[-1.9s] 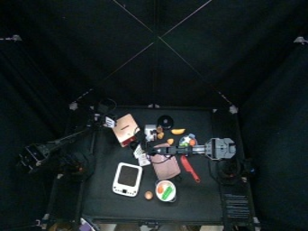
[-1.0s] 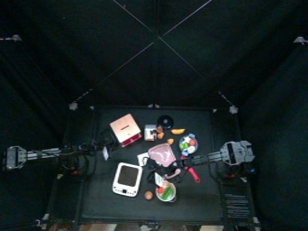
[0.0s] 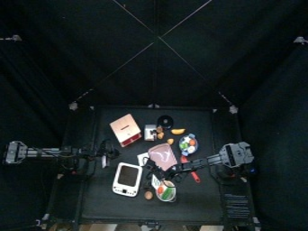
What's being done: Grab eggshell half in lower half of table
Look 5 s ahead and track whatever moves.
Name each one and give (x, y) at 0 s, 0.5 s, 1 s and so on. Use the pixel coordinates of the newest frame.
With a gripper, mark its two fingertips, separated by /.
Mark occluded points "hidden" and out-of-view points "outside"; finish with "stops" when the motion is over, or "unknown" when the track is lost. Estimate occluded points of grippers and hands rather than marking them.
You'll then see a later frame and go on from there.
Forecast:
robot's right gripper: (142, 189)/(144, 180) (141, 175)/(146, 169) (141, 169)/(145, 164) (147, 169)/(153, 167) (145, 170)/(150, 171) (147, 167)/(151, 166) (150, 164)/(153, 163) (152, 165)/(154, 164) (152, 165)/(155, 165) (154, 165)/(157, 166) (153, 170)/(155, 165)

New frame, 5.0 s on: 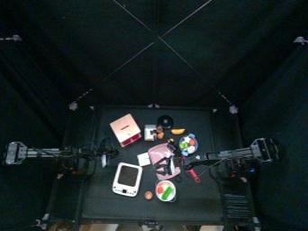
robot's right gripper: (153, 170)/(155, 165) (154, 164)/(159, 159) (151, 172)/(155, 165) (150, 170)/(154, 163) (149, 169)/(154, 164) (143, 170)/(148, 164) (142, 176)/(148, 170) (148, 180)/(156, 175) (147, 180)/(153, 171) (152, 184)/(158, 175) (144, 193)/(148, 182)

